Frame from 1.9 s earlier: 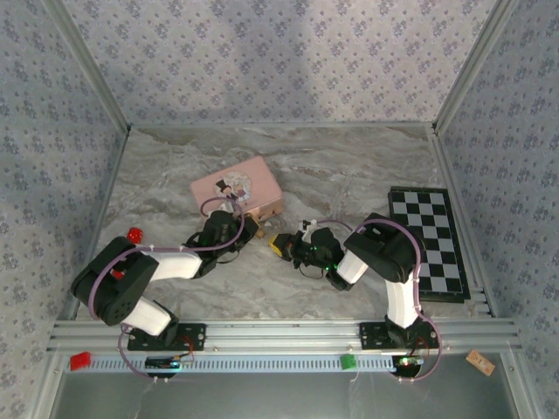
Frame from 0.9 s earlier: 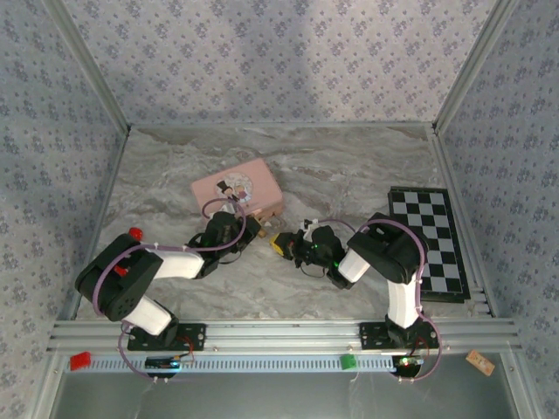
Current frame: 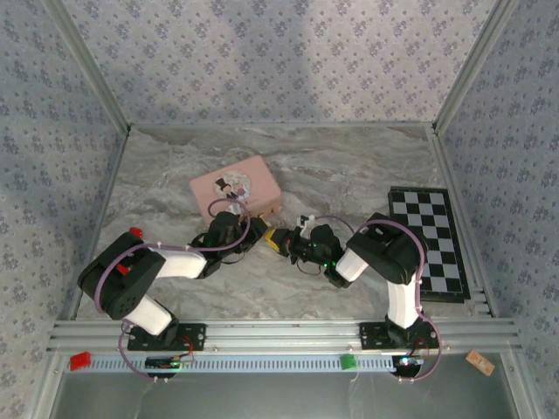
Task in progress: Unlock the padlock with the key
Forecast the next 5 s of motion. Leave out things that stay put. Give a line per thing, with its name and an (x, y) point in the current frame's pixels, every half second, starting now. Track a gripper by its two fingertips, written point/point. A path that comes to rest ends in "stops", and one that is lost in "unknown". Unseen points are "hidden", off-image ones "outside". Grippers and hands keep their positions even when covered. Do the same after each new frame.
small silver key: (270, 235) (270, 235) (268, 233) (271, 231) (274, 230) (276, 229) stops
robot's left gripper: (264, 229)/(267, 225) (264, 230)/(269, 224) (261, 227)/(264, 222) (263, 225)/(266, 222) (268, 221)/(270, 218) stops
robot's right gripper: (267, 236)/(267, 236) (268, 236)/(268, 236) (268, 236)/(268, 236) (270, 237)/(270, 237) (278, 240)/(278, 240) (276, 235)/(276, 236) (276, 233)/(276, 233) stops

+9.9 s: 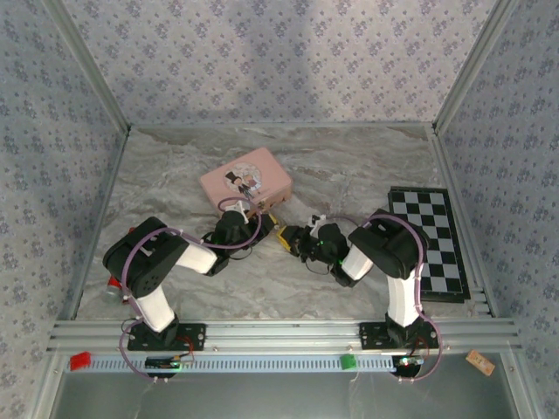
robot's left gripper: (272, 222)/(274, 220) (274, 223)/(275, 222) (274, 224)/(275, 223) (271, 228)/(273, 227) (268, 230)/(269, 228) stops
robot's right gripper: (279, 232)/(280, 235) (277, 227)/(277, 229) (277, 228)/(277, 228) (283, 225)/(284, 231) (278, 237)/(286, 236) (272, 256)/(280, 246) (267, 245)/(273, 237) (270, 242)/(273, 237) (269, 239)/(272, 236) (270, 238)/(271, 237) (273, 236)/(273, 236)

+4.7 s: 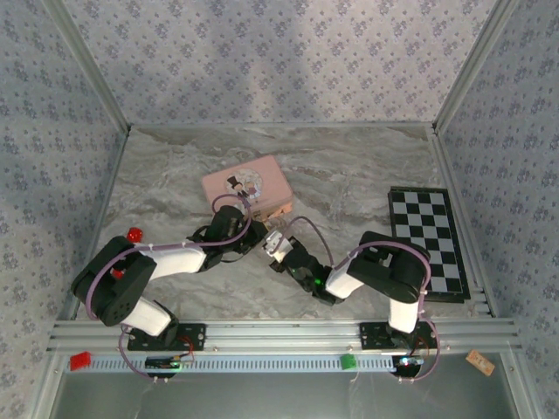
small silver key: hidden hidden (278, 235) (281, 232) (281, 231) hidden hidden hidden hidden hidden (266, 237)
robot's left gripper: (266, 233)/(268, 231) (268, 233)/(269, 231) (266, 236)/(270, 231) (251, 239)/(262, 228) (218, 228)/(234, 217) (192, 224)/(211, 211) (199, 224)/(217, 211) (202, 221)/(219, 209) (203, 221)/(220, 208) stops
robot's right gripper: (271, 237)/(271, 237) (274, 236)/(275, 236) (278, 238)/(278, 238) (286, 238)/(286, 238) (285, 227)/(294, 223) (278, 224)/(288, 218) (269, 227)/(277, 219) (268, 225)/(274, 220) (266, 224)/(270, 220) (260, 225)/(265, 220) (258, 223)/(260, 222)

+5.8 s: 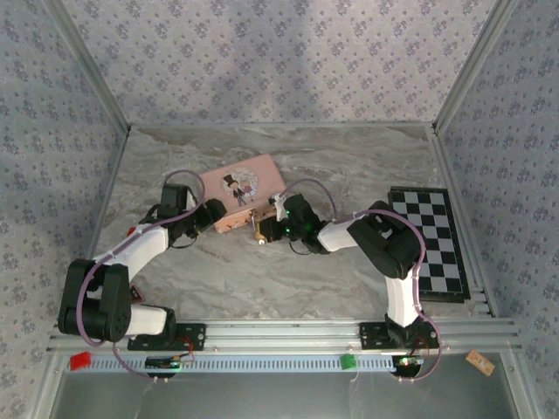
pink case with cartoon print: (243, 192) (247, 190) (252, 189) (254, 188) (255, 188) (255, 188) (255, 188) (255, 188) (256, 188) stops
brass padlock: (258, 228) (262, 223) (266, 218) (269, 217) (271, 217) (269, 217) (268, 217) (268, 217) (271, 216) (278, 212) (282, 209)
small silver key: (261, 241) (262, 236) (262, 231) (265, 229) (266, 228) (264, 229) (264, 229) (263, 229) (265, 228) (273, 225) (279, 222)
robot's left gripper: (207, 223)/(223, 211) (217, 224)/(234, 212) (226, 222)/(243, 211) (229, 221)/(246, 210) stops
robot's right gripper: (259, 225)/(260, 225) (266, 222)/(266, 222) (271, 216)/(271, 216) (275, 211)/(275, 211) (275, 213)/(277, 214) (270, 217)/(274, 218) (274, 211)/(277, 212) (272, 209)/(275, 210) (275, 209)/(275, 210) (283, 206)/(283, 206) (287, 202)/(287, 202)

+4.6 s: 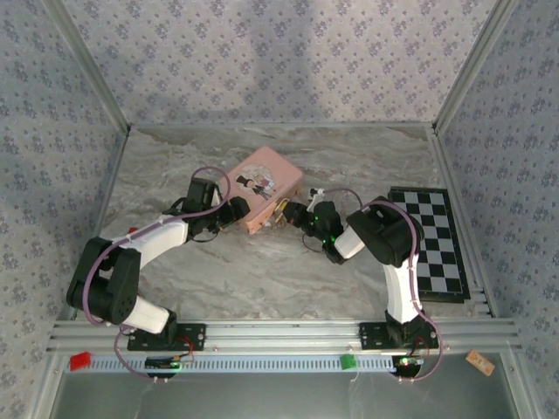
pink case with cartoon print: (259, 189) (260, 189) (261, 189) (261, 185) (262, 178) (263, 172) stops
brass padlock: (279, 211) (282, 209) (290, 201) (309, 204) (330, 222) (341, 247) (343, 257) stops
small silver key: (276, 223) (279, 222) (285, 211) (305, 214) (328, 232) (341, 259) (343, 269) stops
robot's left gripper: (229, 220)/(246, 209) (230, 219)/(247, 208) (230, 219)/(247, 208) (231, 216)/(248, 205) (230, 203)/(248, 193) (228, 197)/(248, 187) (207, 220)/(232, 210) (196, 225)/(222, 215) (188, 222)/(215, 212) (154, 212)/(185, 198) (129, 226)/(159, 212)
robot's right gripper: (284, 205)/(284, 205) (288, 201)/(288, 201) (295, 192)/(296, 193) (309, 196)/(309, 196) (334, 213)/(334, 213) (343, 238)/(343, 238) (342, 246)/(342, 246) (337, 244)/(340, 244) (336, 232)/(354, 235) (356, 195)/(391, 196) (383, 208)/(417, 212)

